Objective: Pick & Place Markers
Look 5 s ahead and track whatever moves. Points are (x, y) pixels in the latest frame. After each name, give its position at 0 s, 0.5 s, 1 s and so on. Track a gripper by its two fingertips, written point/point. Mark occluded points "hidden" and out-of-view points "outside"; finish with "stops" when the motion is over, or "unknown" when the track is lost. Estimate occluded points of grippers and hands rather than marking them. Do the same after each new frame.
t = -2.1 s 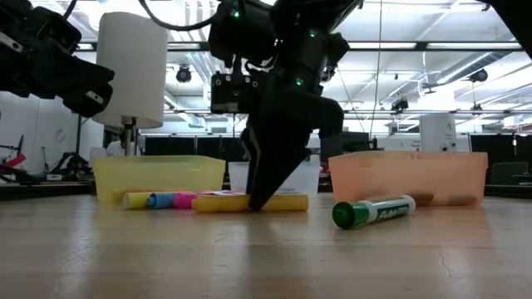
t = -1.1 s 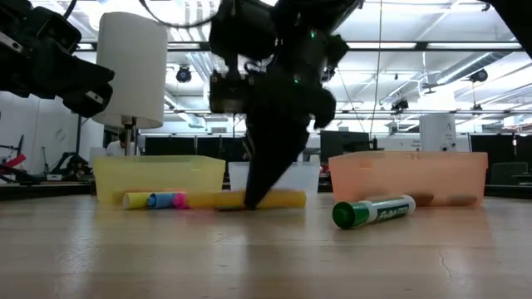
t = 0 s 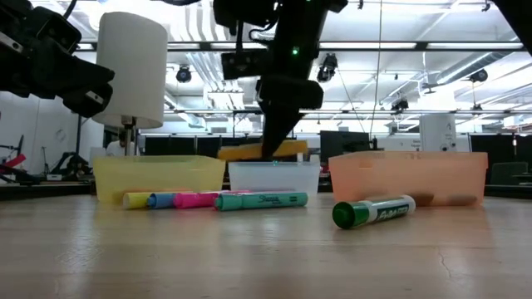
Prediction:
orange highlighter: (263, 150) (271, 147) (278, 144) (276, 148) (275, 152) hidden hidden hidden hidden hidden hidden
robot's right gripper: (266, 155)/(266, 153) (272, 145)/(272, 143) (280, 147)/(280, 145) (275, 152)/(276, 150) (272, 154)/(274, 153) (268, 154)/(272, 151) (269, 136)/(268, 134) (268, 116)/(264, 115) (250, 136)/(245, 136) (265, 176)/(259, 173) (275, 205)/(270, 200)

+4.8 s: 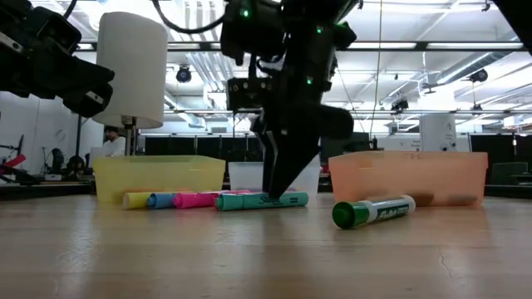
teal highlighter: (261, 200) (268, 201) (260, 183) (245, 154) (239, 136) (258, 145) (277, 154) hidden hidden hidden hidden
robot's right gripper: (273, 194)/(267, 190) (280, 214)/(276, 210) (279, 211)/(277, 209) (243, 151)/(242, 151) (246, 142)/(246, 142) (265, 154)/(265, 153) (280, 158)/(281, 157) (281, 159)/(282, 158) (268, 155)/(272, 153) (263, 154)/(268, 152) (246, 148)/(248, 147)

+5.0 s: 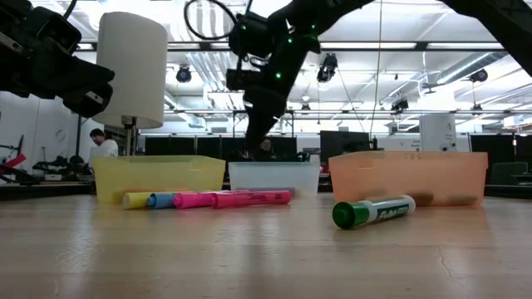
reddish pink highlighter: (252, 199) (252, 199) (252, 199) (251, 199) (249, 183) (247, 167) (245, 149) (247, 135) (262, 143) hidden hidden
robot's right gripper: (246, 148)/(248, 147) (241, 143)/(239, 141) (242, 146)/(240, 145) (259, 192)/(255, 187) (265, 206)/(263, 202) (264, 194)/(263, 193) (237, 129)/(237, 129) (252, 136)/(253, 136) (267, 145)/(268, 144) (269, 148)/(273, 146) (263, 147)/(269, 145)

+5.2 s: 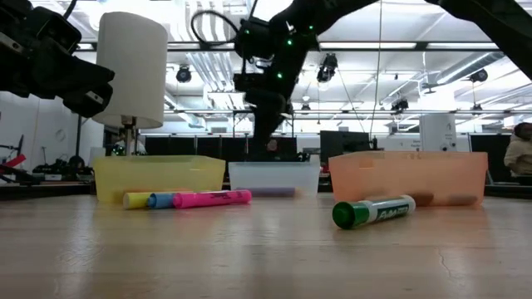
bright pink highlighter: (212, 199) (212, 199) (212, 199) (217, 199) (225, 199) (233, 146) (249, 123) (255, 126) (262, 133) (265, 160) (263, 184)
robot's right gripper: (255, 144)/(259, 143) (232, 131)/(227, 128) (228, 142)/(218, 135) (234, 206)/(222, 197) (234, 207)/(232, 205) (240, 150)/(239, 149) (251, 120)/(251, 119) (257, 130)/(257, 129) (265, 136)/(266, 135) (265, 138)/(270, 136) (257, 135)/(262, 134)

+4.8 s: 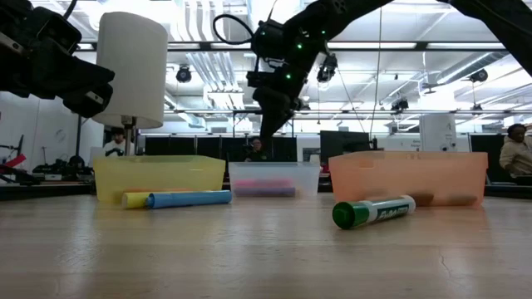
blue highlighter: (189, 199) (189, 199) (189, 199) (189, 199) (189, 199) (189, 199) (189, 199) (189, 199) (186, 199) (184, 190) (212, 142)
robot's right gripper: (262, 137)/(267, 135) (249, 131)/(254, 130) (228, 118)/(231, 118) (212, 100)/(210, 104) (215, 143)/(212, 142) (222, 164)/(220, 161) (222, 165)/(220, 163) (216, 176)/(215, 171) (221, 203)/(219, 198) (230, 206)/(229, 205) (257, 134)/(257, 133)

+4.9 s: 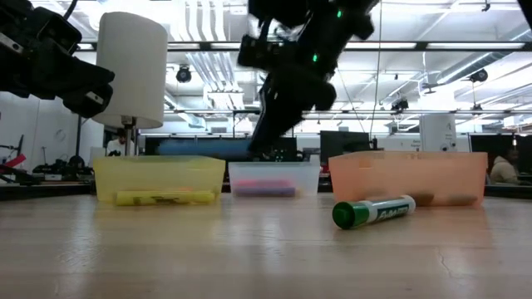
blue highlighter: (207, 149) (230, 117) (247, 127) (258, 140) (262, 156) (266, 173) (269, 183) stops
yellow highlighter: (165, 198) (165, 198) (165, 198) (165, 198) (165, 198) (165, 198) (165, 198) (165, 198) (165, 198) (167, 198) (175, 199)
robot's right gripper: (250, 152)/(250, 152) (265, 120)/(266, 119) (271, 127)/(272, 126) (286, 141)/(287, 140) (276, 141)/(283, 138) (231, 102)/(237, 102) (223, 99)/(230, 103) (215, 124)/(225, 127) (197, 143)/(209, 145) (196, 195)/(208, 191) (211, 199)/(222, 190)

